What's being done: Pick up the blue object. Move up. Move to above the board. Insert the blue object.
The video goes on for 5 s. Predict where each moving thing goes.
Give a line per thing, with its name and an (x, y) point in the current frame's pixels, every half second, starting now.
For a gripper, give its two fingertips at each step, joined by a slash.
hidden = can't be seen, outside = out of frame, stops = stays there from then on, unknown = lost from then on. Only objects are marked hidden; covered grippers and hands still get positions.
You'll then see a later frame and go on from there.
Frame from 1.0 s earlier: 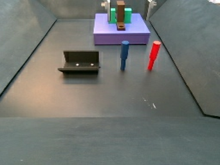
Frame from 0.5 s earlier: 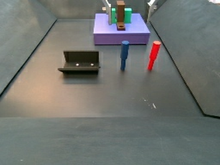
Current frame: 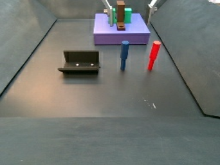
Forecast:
blue peg: (124, 55) (124, 55) (124, 55) (124, 55) (124, 55) (124, 55) (125, 55) (125, 55) (124, 55) (124, 51) (126, 31)
gripper: (111, 24)/(144, 23) (112, 25)/(145, 24) (111, 25)/(143, 24) (109, 36)/(138, 35) (110, 42)/(137, 41) (111, 49)/(137, 48) (116, 53)/(132, 53) (117, 52)/(129, 52) (117, 53)/(129, 53) (117, 52)/(128, 52) (117, 38)/(130, 38)

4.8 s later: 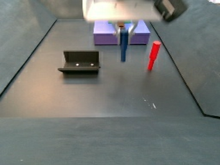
blue peg: (124, 45) (129, 9) hidden hidden hidden hidden hidden (117, 1) hidden hidden hidden
gripper: (116, 45)/(128, 45) (120, 2)/(135, 2) outside outside outside outside outside outside outside outside (113, 0)/outside

